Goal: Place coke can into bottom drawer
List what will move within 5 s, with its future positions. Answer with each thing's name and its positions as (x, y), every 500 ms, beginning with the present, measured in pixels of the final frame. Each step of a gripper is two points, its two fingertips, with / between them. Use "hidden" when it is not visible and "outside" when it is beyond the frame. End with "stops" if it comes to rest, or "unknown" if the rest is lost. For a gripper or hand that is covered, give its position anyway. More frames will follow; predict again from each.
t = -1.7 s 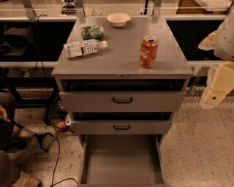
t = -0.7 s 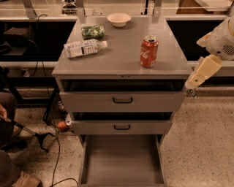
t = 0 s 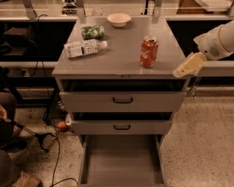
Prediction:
red coke can: (149, 52) (149, 52) (149, 52) (149, 52) (149, 52) (149, 52) (155, 50) (160, 54) (161, 70) (159, 80) (156, 90)
robot gripper: (175, 75)/(193, 40) (163, 68)/(183, 38) (154, 64)/(174, 38) (145, 62)/(166, 38) (141, 60)/(155, 42) (142, 57)/(148, 46) (148, 56)/(155, 44) (154, 61)/(160, 47) (157, 79)/(156, 64) (155, 88)/(155, 74) (154, 98)/(153, 84)

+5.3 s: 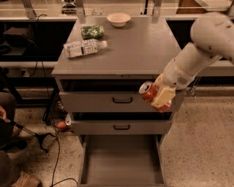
red coke can: (155, 97) (149, 117) (143, 134) (144, 142) (144, 148) (141, 152) (140, 155) (136, 157) (131, 162) (127, 165) (124, 167)
robot gripper: (153, 105)/(151, 91) (147, 125)/(145, 112) (141, 141)/(140, 129) (141, 149)/(140, 137) (140, 155)/(140, 143) (138, 158)/(138, 146) (137, 161)/(136, 149) (133, 164)/(133, 152) (128, 168)/(128, 157) (124, 171)/(124, 161) (122, 172)/(121, 162)

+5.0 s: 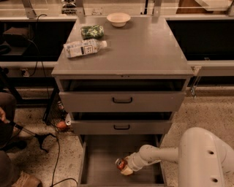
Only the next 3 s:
red coke can: (124, 167) (121, 168) (118, 168) (117, 168) (116, 168) (114, 167) (113, 167)
robot gripper: (122, 172)/(121, 162) (118, 173)/(118, 163) (116, 174)/(116, 164) (115, 175)/(116, 162) (115, 177)/(116, 157) (114, 178)/(117, 152) (114, 178)/(117, 148)

